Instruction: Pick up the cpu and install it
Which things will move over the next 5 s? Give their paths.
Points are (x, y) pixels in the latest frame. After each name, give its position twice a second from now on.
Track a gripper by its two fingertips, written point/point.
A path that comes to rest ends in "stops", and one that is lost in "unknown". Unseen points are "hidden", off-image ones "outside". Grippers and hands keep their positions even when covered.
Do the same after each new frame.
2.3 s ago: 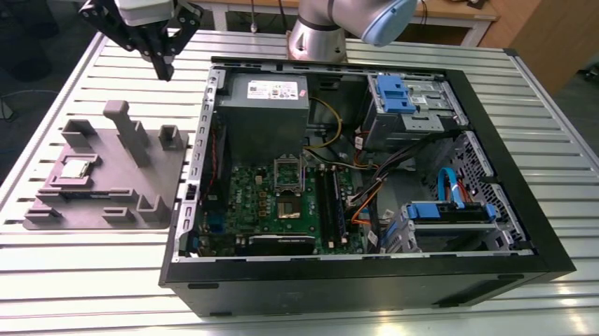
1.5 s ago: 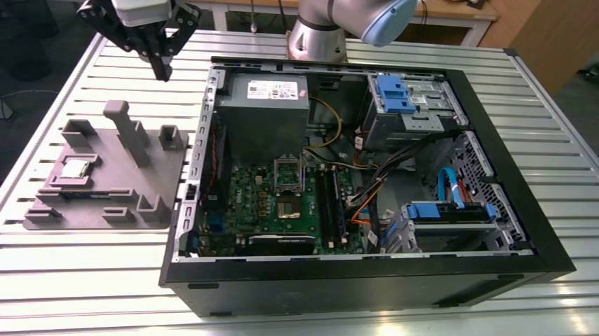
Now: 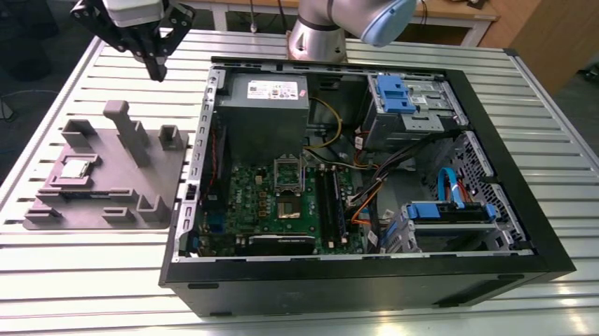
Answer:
gripper: (162, 83)/(162, 83) (159, 83)/(159, 83) (157, 83)/(157, 83) (155, 83)/(155, 83) (153, 83)/(153, 83) (151, 83)/(151, 83) (150, 84)/(150, 84) (148, 84)/(148, 84) stops

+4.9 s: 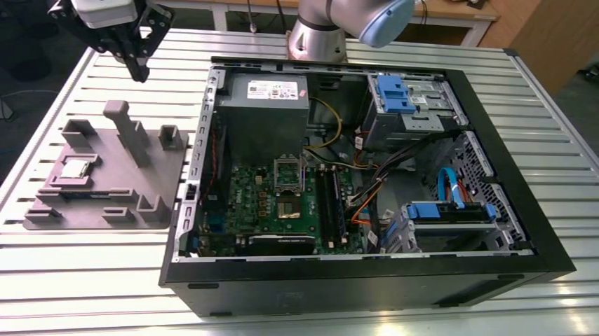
gripper: (144, 84)/(144, 84) (143, 85)/(142, 85) (141, 85)/(141, 85) (139, 85)/(139, 85) (138, 85)/(138, 85) (136, 85)/(136, 85) (134, 85)/(134, 85) (132, 85)/(132, 85) (130, 85)/(130, 85) stops

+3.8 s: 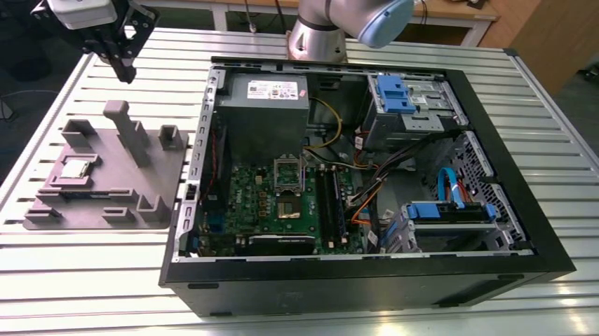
gripper: (131, 85)/(131, 85) (129, 85)/(129, 85) (127, 86)/(126, 86) (122, 86)/(122, 86) (116, 86)/(116, 86) (114, 86)/(113, 86) (113, 86)/(113, 86) (111, 86)/(111, 86) (109, 86)/(109, 86) stops

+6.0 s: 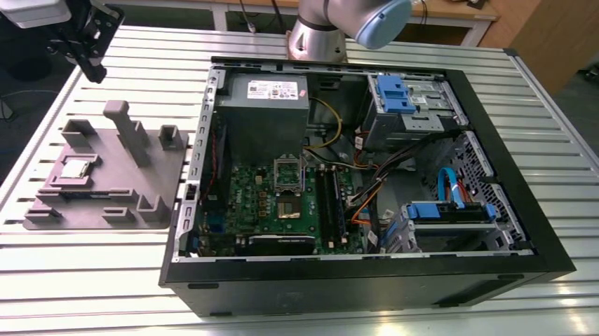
gripper: (101, 86)/(101, 86) (99, 86)/(99, 86) (98, 86)/(97, 86) (96, 86)/(96, 86) (94, 86)/(94, 86) (90, 86)/(90, 86) (84, 87)/(84, 86) (81, 87)/(81, 87) (78, 87)/(78, 87) (72, 87)/(72, 87) (66, 87)/(66, 87)

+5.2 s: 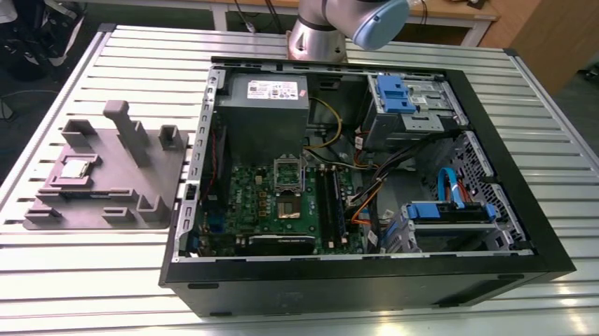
gripper: (66, 87)/(65, 87) (65, 87)/(65, 87) (65, 87)/(65, 87) (68, 87)/(63, 87) (71, 87)/(60, 87) (70, 87)/(60, 87) (70, 87)/(60, 87) (72, 87)/(58, 87) (75, 87)/(54, 86) (75, 87)/(53, 86) (67, 88)/(46, 86)

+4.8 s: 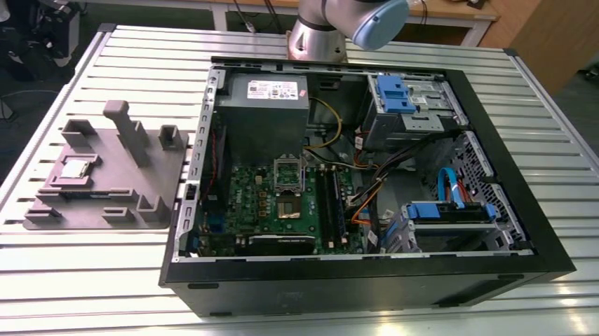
gripper: (71, 87)/(50, 86) (63, 88)/(42, 86) (62, 88)/(40, 87) (62, 88)/(40, 86) (68, 87)/(32, 85) (72, 86)/(27, 84) (63, 89)/(18, 88) (58, 94)/(13, 92) stops

